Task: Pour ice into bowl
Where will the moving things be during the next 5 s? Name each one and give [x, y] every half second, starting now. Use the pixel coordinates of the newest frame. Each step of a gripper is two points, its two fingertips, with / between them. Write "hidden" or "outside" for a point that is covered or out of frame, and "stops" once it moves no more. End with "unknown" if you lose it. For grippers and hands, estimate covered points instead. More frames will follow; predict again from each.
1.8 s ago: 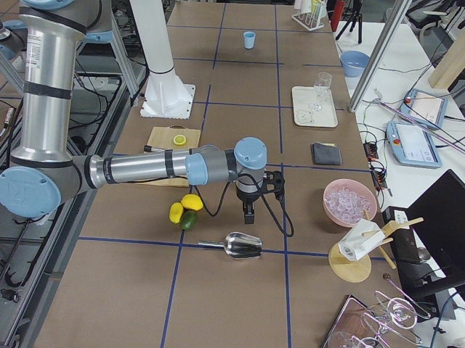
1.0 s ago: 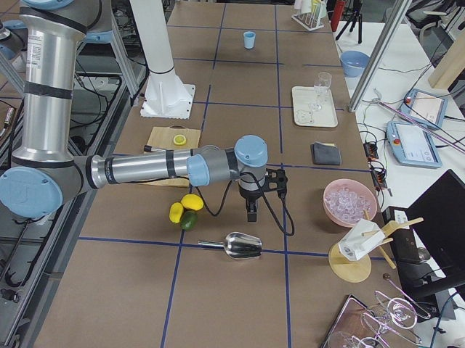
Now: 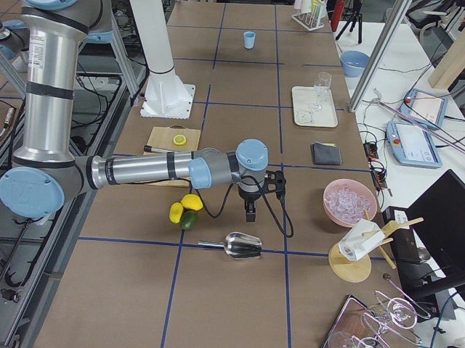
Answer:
pale green bowl: hidden hidden [251, 176] [251, 176] [251, 176] [252, 167] [251, 141] [250, 103] [248, 92] [247, 89] [246, 86]
robot's right gripper: [249, 193]/[250, 216] [247, 177]/[249, 197] [255, 168]/[255, 186] [255, 173]/[256, 190] [252, 179]/[253, 192] [249, 183]/[249, 184] [254, 148]/[254, 149] [249, 111]/[249, 112] [246, 93]/[246, 93] [242, 93]/[242, 93] [245, 86]/[241, 94]

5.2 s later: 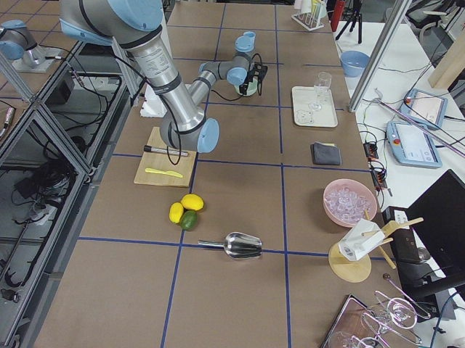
robot's left gripper: outside [259, 4]/[256, 7] [258, 15]/[256, 19] [253, 13]/[251, 17] [251, 10]/[250, 14] [249, 17]/[249, 23] [246, 20]/[245, 27] [240, 28]/[239, 34] [239, 33]/[237, 40] stops
robot's right gripper: [250, 83]/[245, 94] [261, 96]/[254, 111] [262, 103]/[256, 119] stops

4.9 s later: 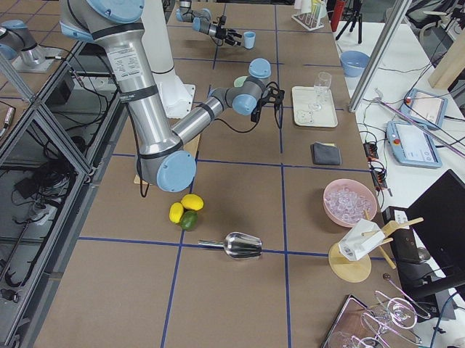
light blue cup: [249, 40] [249, 40] [249, 40] [249, 40] [249, 40] [249, 40] [249, 40] [252, 40] [255, 39] [257, 41] [258, 45]
robot's left gripper: [241, 36]/[240, 43] [242, 35]/[241, 42] [244, 35]/[243, 43] [246, 36]/[246, 43] [247, 37]/[247, 44] [249, 38]/[249, 45] [250, 38]/[250, 46] [251, 39]/[252, 46] [256, 38]/[256, 44] [262, 43]/[260, 50] [265, 47]/[262, 54]

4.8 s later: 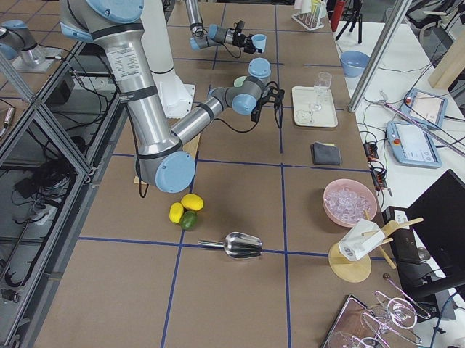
light blue cup: [259, 43] [258, 47] [256, 52] [252, 59] [250, 64] [250, 66] [249, 67] [248, 67] [248, 67] [249, 65] [249, 60]
robot's left gripper: [264, 44]/[261, 51] [265, 48]/[263, 56] [261, 53]/[257, 62] [259, 58]/[254, 68] [258, 62]/[252, 71] [259, 63]/[254, 71] [261, 61]/[256, 68] [258, 63]/[254, 67] [257, 62]/[254, 65] [257, 60]/[254, 64] [258, 55]/[254, 63]

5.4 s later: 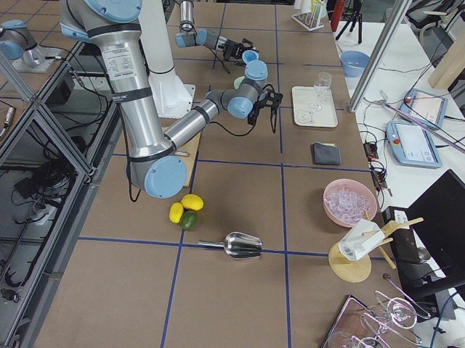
light blue cup: [250, 57] [250, 54] [250, 52] [251, 49] [249, 41] [248, 34] [248, 35] [248, 36] [248, 37] stops
robot's left gripper: [258, 52]/[254, 63] [257, 50]/[254, 61] [256, 51]/[253, 61] [253, 51]/[252, 59] [252, 44]/[251, 51] [252, 34]/[250, 39] [252, 33]/[251, 39] [251, 36]/[250, 42] [250, 39]/[249, 45] stops

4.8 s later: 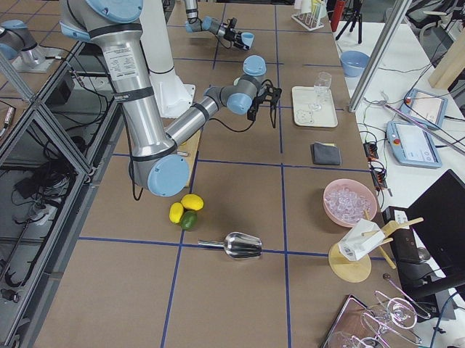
robot's left gripper: [250, 41]/[248, 47] [249, 39]/[246, 47] [245, 37]/[242, 44] [240, 35]/[235, 42] [236, 30]/[230, 37] [242, 23]/[235, 31] [254, 19]/[247, 28] [263, 12]/[256, 19] [265, 6]/[261, 13] [265, 3]/[262, 10] [264, 2]/[261, 8]
robot's right gripper: [260, 103]/[253, 119] [260, 102]/[253, 118] [260, 99]/[253, 115] [259, 99]/[253, 115] [258, 96]/[252, 112] [250, 87]/[245, 103] [242, 82]/[237, 96] [247, 81]/[242, 94] [246, 86]/[242, 97] [243, 91]/[241, 97] [243, 92]/[243, 93]

